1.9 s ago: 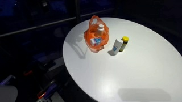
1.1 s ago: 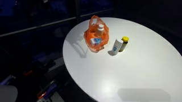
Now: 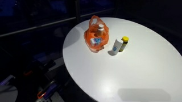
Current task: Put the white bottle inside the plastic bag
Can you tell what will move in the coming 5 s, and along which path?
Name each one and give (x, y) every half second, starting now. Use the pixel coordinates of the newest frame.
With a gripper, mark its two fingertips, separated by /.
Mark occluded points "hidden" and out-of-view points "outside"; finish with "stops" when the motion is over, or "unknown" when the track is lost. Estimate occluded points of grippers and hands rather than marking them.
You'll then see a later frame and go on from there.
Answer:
gripper: (75, 1)/outside (92, 12)/(84, 7) (103, 23)/(94, 16) (103, 23)/(94, 16) (111, 28)/(103, 20) (117, 37)/(109, 29) (118, 43)/(111, 36) (121, 43)/(114, 36) (122, 44)/(115, 37) (121, 47)/(116, 41) (120, 46)/(116, 42)

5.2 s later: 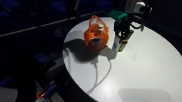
white bottle with blue shield logo: (117, 44) (113, 31) (108, 28) (102, 26) (102, 27) (103, 29) (106, 30) (106, 32) stops
gripper: (120, 44)/(116, 40) (117, 31)/(112, 27) (107, 22)/(103, 19) (103, 23)/(99, 20) (103, 28)/(99, 25) (106, 29)/(102, 26) (109, 29)/(105, 27) (109, 32)/(105, 29) (109, 33)/(105, 29) (112, 30)/(105, 24) (114, 21)/(106, 16)

